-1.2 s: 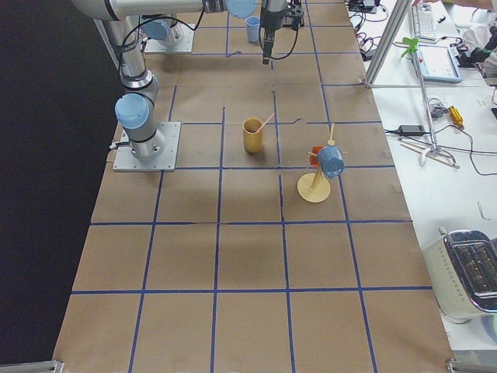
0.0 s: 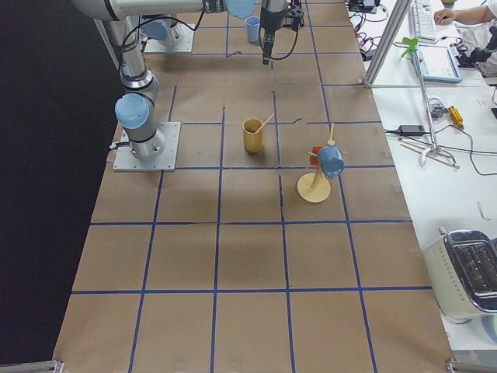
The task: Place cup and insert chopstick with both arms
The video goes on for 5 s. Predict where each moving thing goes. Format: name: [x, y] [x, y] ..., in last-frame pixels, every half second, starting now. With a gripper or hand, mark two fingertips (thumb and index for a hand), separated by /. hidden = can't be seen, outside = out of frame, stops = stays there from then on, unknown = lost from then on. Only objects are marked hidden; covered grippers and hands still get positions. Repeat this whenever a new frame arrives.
light blue cup: [252, 30] hidden hidden hidden hidden hidden hidden hidden hidden hidden [275, 74]
pink chopstick: [262, 127] [262, 127] [262, 127] [262, 127] [261, 127] [261, 127] [261, 124] [261, 120] [261, 115] [261, 92] [267, 72]
right gripper: [266, 64]/[266, 61] [269, 83]/[270, 79] [273, 101]/[274, 97] [274, 113]/[275, 109] [272, 120]/[273, 116] [270, 126]/[271, 123] [271, 120]/[272, 117] [274, 110]/[274, 108] [276, 100]/[276, 98] [278, 77]/[279, 74] [284, 57]/[285, 55]

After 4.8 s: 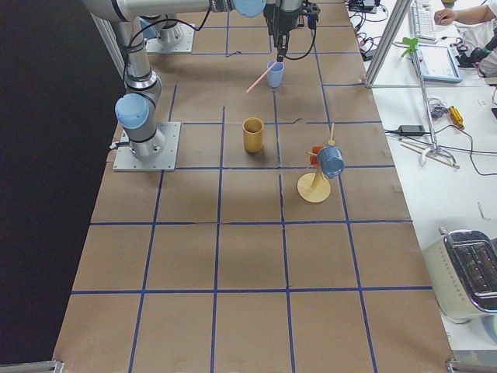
pink chopstick: [262, 77] [276, 64] [287, 53] [287, 48] [286, 53] [284, 60] [284, 61] [285, 62] [284, 64] [281, 67] [280, 69]
right gripper: [280, 61]/[280, 59] [293, 48]/[294, 46] [303, 38]/[304, 35] [303, 34]/[304, 31] [301, 41]/[302, 38] [299, 49]/[299, 47] [296, 51]/[297, 48] [293, 52]/[294, 48] [287, 55]/[288, 51] [278, 61]/[279, 57] [272, 64]/[273, 61]
human hand: [437, 17]/[435, 21] [437, 17]/[435, 21] [437, 17]/[435, 21] [437, 16]/[434, 20] [442, 19]/[439, 24] [446, 22]/[444, 27] stops

